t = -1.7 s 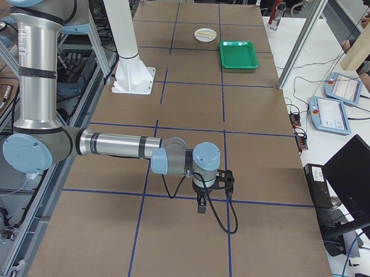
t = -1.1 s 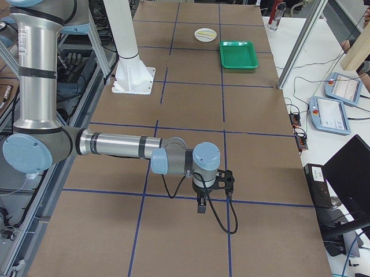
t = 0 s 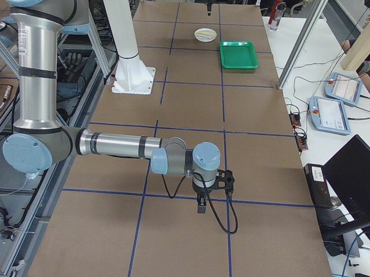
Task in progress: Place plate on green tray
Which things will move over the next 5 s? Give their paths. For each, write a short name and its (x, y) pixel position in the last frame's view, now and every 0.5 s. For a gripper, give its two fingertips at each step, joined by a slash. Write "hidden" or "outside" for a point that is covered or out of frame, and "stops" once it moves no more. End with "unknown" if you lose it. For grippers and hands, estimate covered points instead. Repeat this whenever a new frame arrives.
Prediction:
white plate with pale utensils: (205, 35) (205, 35) (205, 35) (206, 35) (206, 35) (205, 33) (209, 34) (220, 37) (231, 40) (237, 47) (239, 52)
right gripper: (209, 16)/(209, 14) (209, 22)/(209, 20) (209, 29)/(209, 26) (209, 32)/(209, 30) (208, 31)/(209, 30) (206, 29)/(206, 28) (209, 29)/(209, 29) (218, 32)/(218, 32) (227, 35)/(226, 34) (231, 42)/(231, 42) (233, 47)/(232, 46)

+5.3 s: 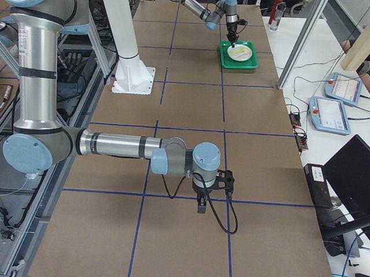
right gripper: (234, 48)/(233, 47) (234, 39)/(232, 38) (234, 31)/(231, 29) (233, 21)/(230, 20) (227, 10)/(225, 9) outside outside outside outside outside outside

